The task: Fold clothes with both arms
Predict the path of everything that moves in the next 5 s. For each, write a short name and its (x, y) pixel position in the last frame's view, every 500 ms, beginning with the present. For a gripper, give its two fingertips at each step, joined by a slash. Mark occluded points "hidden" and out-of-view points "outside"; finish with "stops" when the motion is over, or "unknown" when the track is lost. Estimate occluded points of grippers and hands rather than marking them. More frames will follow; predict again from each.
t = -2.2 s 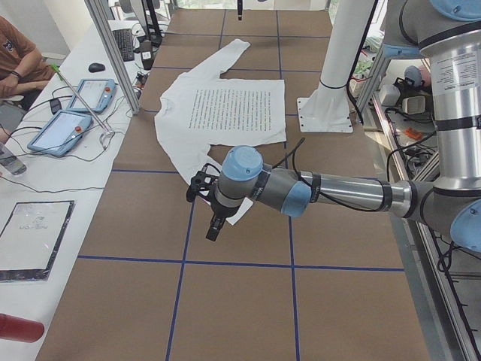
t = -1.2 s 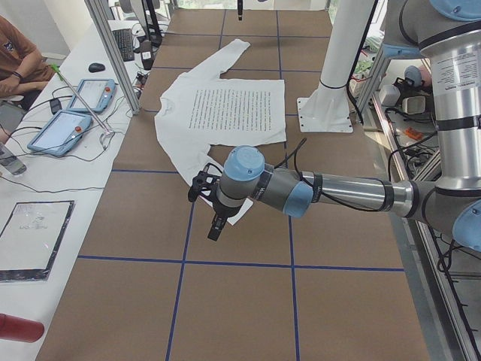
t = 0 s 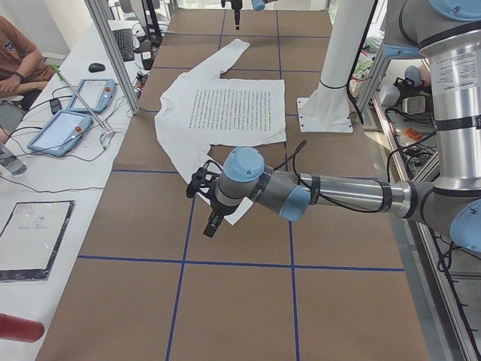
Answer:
robot's left gripper: (209, 232)/(221, 208) (207, 228)/(219, 205) (206, 226)/(219, 203) (206, 224)/(219, 201) stops
robot's right gripper: (239, 29)/(239, 23) (235, 36)/(236, 31) (234, 39)/(236, 34) (236, 41)/(238, 36) (237, 42)/(238, 39) (236, 40)/(236, 40) (231, 37)/(231, 37) (216, 46)/(217, 46) (212, 64)/(213, 64) (222, 93)/(222, 93) (220, 107)/(220, 107)

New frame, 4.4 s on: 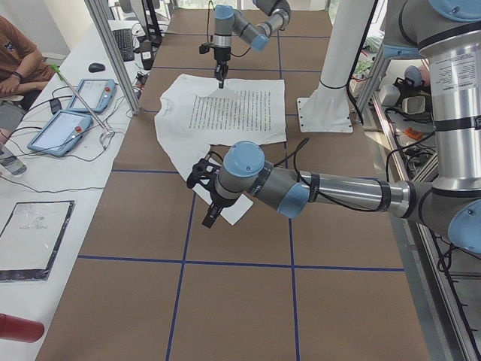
robot's left gripper: (208, 221)/(221, 199) (208, 223)/(221, 200) (209, 222)/(222, 199) (212, 222)/(225, 199) (220, 213)/(228, 190) (217, 210)/(222, 188) (218, 215)/(220, 198) (222, 221)/(223, 206) (227, 226)/(227, 211) (230, 226)/(231, 211) (233, 224)/(233, 215)
robot's right gripper: (222, 89)/(222, 88) (220, 105)/(220, 105) (219, 116)/(219, 115) (216, 123)/(219, 121) (213, 113)/(219, 108) (219, 76)/(226, 71) (224, 56)/(229, 49) (226, 48)/(229, 41) stops

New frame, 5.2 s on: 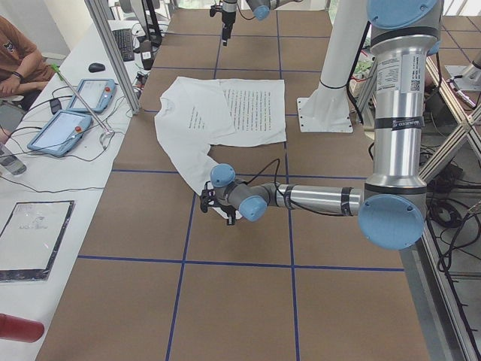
white long-sleeved printed shirt: (213, 128) (214, 123) (215, 119) (217, 116) (218, 114) stops
robot's left gripper: (234, 221)/(234, 217) (235, 186)/(235, 185) (225, 126)/(225, 125) (216, 78)/(216, 78) (218, 67)/(218, 66) (226, 67)/(226, 67) (230, 67)/(230, 67) (236, 65)/(233, 53) (246, 69)/(245, 54) stops
robot's right gripper: (226, 46)/(229, 39) (226, 45)/(229, 38) (227, 39)/(230, 31) (229, 33)/(232, 25) (231, 31)/(233, 24) (232, 30)/(234, 24) (232, 31)/(234, 24) (233, 33)/(237, 27) (243, 48)/(249, 44) (259, 68)/(268, 65) (272, 78)/(281, 75)

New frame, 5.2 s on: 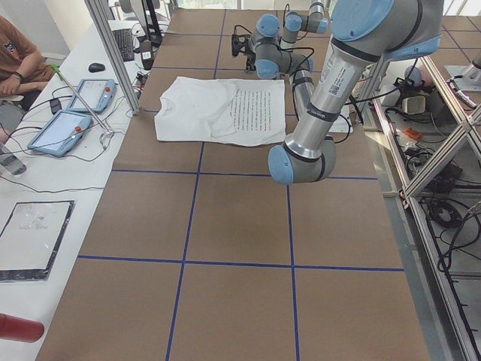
robot's left gripper: (246, 71)/(246, 56) (246, 73)/(246, 57) (247, 75)/(246, 60) (247, 76)/(247, 61) (247, 78)/(247, 62) (259, 98)/(256, 83) (280, 125)/(275, 114) (287, 135)/(283, 126) (288, 139)/(284, 130) stops
robot's right gripper: (275, 79)/(283, 76) (276, 81)/(284, 77) (278, 82)/(285, 78) (280, 82)/(284, 80) (282, 81)/(282, 81) (284, 78)/(284, 78) stops

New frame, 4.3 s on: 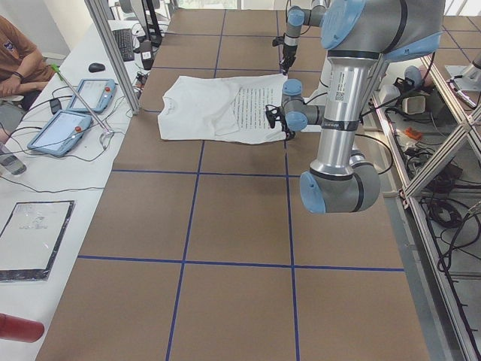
white long-sleeved printed shirt: (224, 109) (224, 109) (224, 109) (224, 109) (224, 108) (224, 108) (224, 105) (223, 104) (221, 104) (219, 104) (215, 105)
robot's left gripper: (287, 140)/(284, 131) (287, 138)/(285, 131) (287, 138)/(285, 132) (287, 139)/(285, 133) (286, 138)/(285, 136) (283, 131)/(283, 131) (286, 121)/(286, 121) (292, 101)/(292, 101) (288, 88)/(288, 88) (271, 86)/(271, 86) (240, 92)/(240, 92)
robot's right gripper: (285, 75)/(286, 75) (285, 75)/(285, 74) (285, 75)/(286, 75) (285, 75)/(286, 74) (285, 74)/(286, 74) (285, 73)/(286, 73) (288, 68)/(288, 68) (289, 58)/(289, 58) (285, 48)/(285, 48) (266, 51)/(266, 51) (239, 55)/(240, 55)

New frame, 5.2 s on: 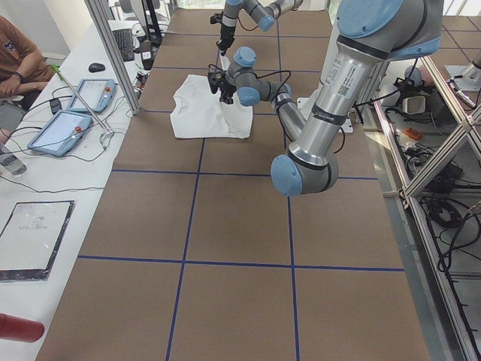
white long-sleeved printed shirt: (213, 105) (209, 105) (206, 105) (202, 105) stops
robot's left gripper: (224, 100)/(224, 100) (203, 109)/(203, 109) (193, 117)/(193, 117) (186, 119)/(186, 118) (182, 123)/(182, 123) (182, 125)/(182, 124) (183, 127)/(182, 122) (187, 124)/(185, 118) (190, 129)/(188, 123) stops
robot's right gripper: (226, 56)/(226, 55) (204, 58)/(204, 58) (195, 65)/(195, 65) (193, 68)/(193, 67) (193, 68)/(193, 68) (190, 69)/(191, 69) (187, 67)/(193, 64) (209, 68)/(215, 65) (223, 69)/(231, 66) (228, 76)/(235, 72) (230, 77)/(235, 74)

